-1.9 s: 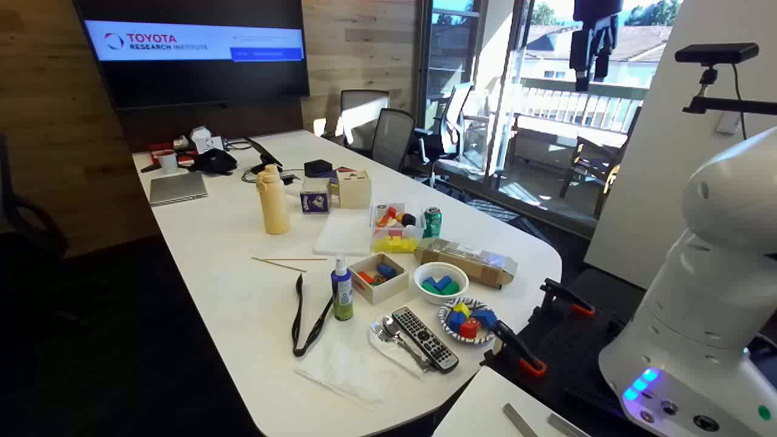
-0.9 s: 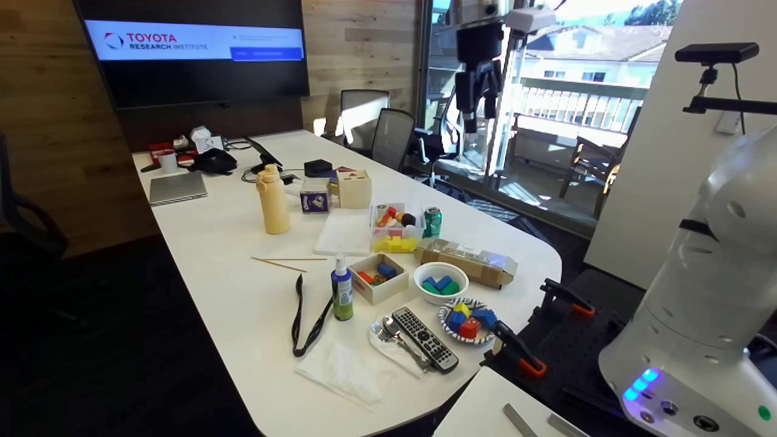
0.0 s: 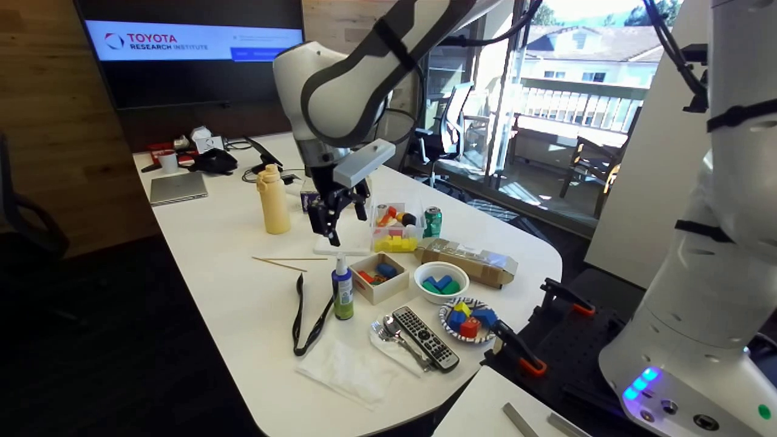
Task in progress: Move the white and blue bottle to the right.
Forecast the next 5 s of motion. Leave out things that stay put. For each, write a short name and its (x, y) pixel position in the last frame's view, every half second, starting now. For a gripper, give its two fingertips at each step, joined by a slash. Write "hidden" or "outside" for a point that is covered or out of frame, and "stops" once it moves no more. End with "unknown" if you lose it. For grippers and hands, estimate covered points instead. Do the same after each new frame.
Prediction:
gripper: (360, 221)/(336, 244) (349, 235)/(324, 256) (353, 246)/(328, 266) (355, 255)/(327, 273) (353, 251)/(325, 267) (344, 250)/(316, 266) (352, 249)/(324, 264) (356, 257)/(327, 271) (356, 262)/(327, 276) (351, 266)/(329, 277) (345, 271)/(335, 276)

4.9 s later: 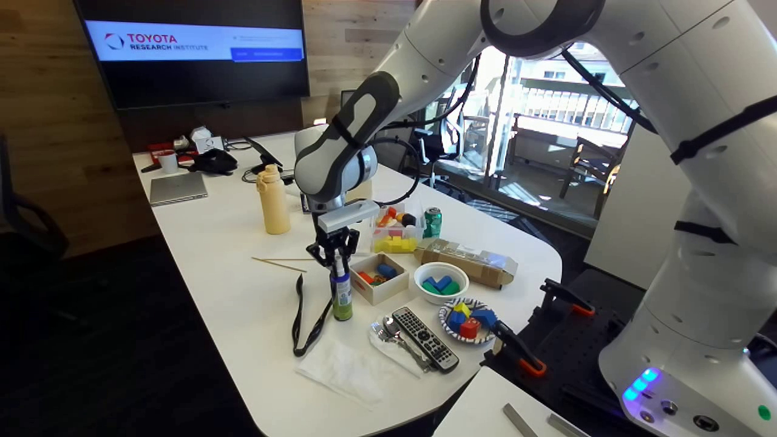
white and blue spray bottle: (341, 291) (346, 277) (361, 261) (383, 244) (404, 228) (411, 237) (410, 244) (405, 245) (399, 243) stops
gripper: (345, 271)/(335, 276) (348, 264)/(339, 269) (357, 239)/(348, 242) (382, 211)/(373, 213) (407, 209)/(397, 210) (414, 225)/(404, 226) (412, 234)/(403, 235) (412, 232)/(403, 233) (401, 232)/(392, 232) (399, 231)/(390, 231) (405, 230)/(394, 229)

